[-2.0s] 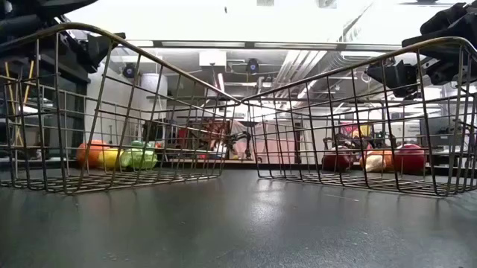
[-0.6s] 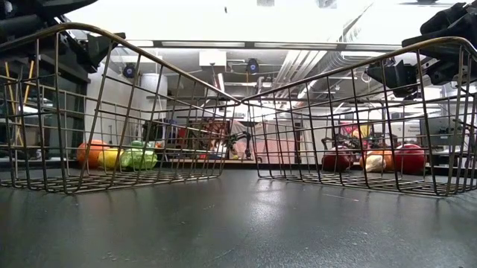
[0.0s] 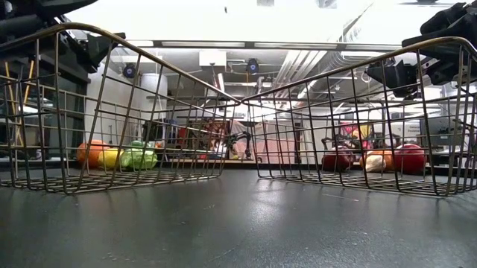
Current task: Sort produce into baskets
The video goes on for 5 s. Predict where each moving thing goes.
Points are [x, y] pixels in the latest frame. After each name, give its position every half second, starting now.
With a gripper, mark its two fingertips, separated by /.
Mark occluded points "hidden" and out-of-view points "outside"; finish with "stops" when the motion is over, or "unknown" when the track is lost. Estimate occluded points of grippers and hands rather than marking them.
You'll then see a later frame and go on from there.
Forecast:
left gripper: [125, 34]/[116, 43] [125, 34]/[116, 43] [124, 32]/[114, 42] [119, 24]/[104, 39] [130, 37]/[111, 47] [156, 73]/[128, 87] [154, 119]/[125, 125] [157, 143]/[128, 144] [158, 156]/[127, 155] [156, 163]/[125, 160] [150, 166]/[124, 161]

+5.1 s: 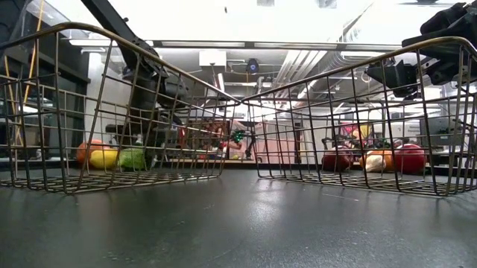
green lettuce: [136, 159] [159, 74] [158, 51] [138, 91] [123, 159] [137, 161] stops
left gripper: [149, 166]/[124, 162] [175, 74]/[149, 77] [174, 31]/[156, 45] [174, 7]/[166, 33] [183, 0]/[180, 25] [186, 0]/[183, 13] stops
right gripper: [402, 43]/[365, 71] [402, 43]/[365, 71] [402, 43]/[365, 71] [402, 43]/[365, 71] [394, 42]/[365, 70] [396, 13]/[376, 37] [398, 38]/[367, 40] [397, 82]/[357, 66] [412, 124]/[372, 122] [429, 138]/[389, 143] [431, 141]/[392, 148]

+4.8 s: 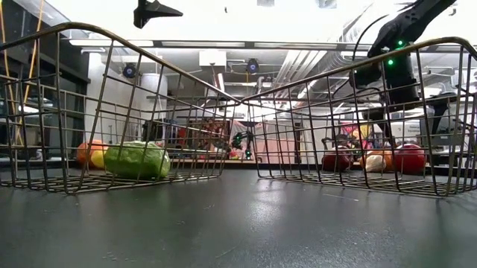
red tomato: [409, 159] [409, 159] [408, 159] [407, 158] [415, 159] [422, 159] [417, 159] [424, 159] [432, 159] stops
right gripper: [432, 140]/[393, 147] [431, 141]/[392, 149] [428, 157]/[389, 163] [421, 167]/[383, 170] [428, 153]/[393, 157] [435, 141]/[399, 145] [434, 141]/[395, 145] [432, 145]/[395, 149] [434, 151]/[398, 155] [439, 159]/[402, 161] [444, 166]/[407, 168]

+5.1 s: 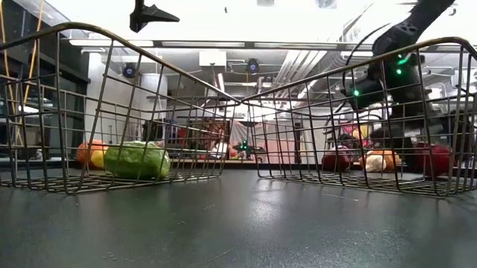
red tomato: [433, 160] [422, 160] [423, 160] [396, 128] [333, 56] [326, 39] [325, 55] [337, 135] [363, 156] [353, 155] [356, 155]
right gripper: [445, 167]/[408, 169] [440, 165]/[399, 170] [441, 171]/[399, 177] [415, 137]/[380, 142] [354, 61]/[312, 58] [343, 44]/[301, 29] [344, 46]/[301, 30] [340, 64]/[308, 45] [378, 121]/[342, 116] [394, 154]/[357, 152] [393, 162]/[359, 156]

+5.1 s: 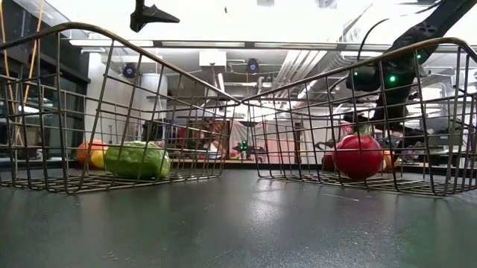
yellow lemon: [107, 159] [107, 159] [107, 159] [108, 159] [116, 144] [185, 68] [264, 38] [314, 64] [347, 109] [381, 154] [388, 163]
left gripper: [183, 0]/[180, 20] [157, 73]/[130, 83] [149, 133]/[116, 134] [136, 158]/[108, 156] [126, 146]/[110, 142] [190, 63]/[175, 71] [270, 25]/[257, 48] [284, 18]/[273, 42] [258, 10]/[250, 28] [232, 2]/[227, 15] outside
right gripper: [392, 162]/[359, 156] [354, 103]/[323, 86] [355, 98]/[324, 80] [353, 96]/[324, 77] [351, 95]/[322, 75] [339, 92]/[313, 71] [322, 67]/[307, 40] outside outside outside outside

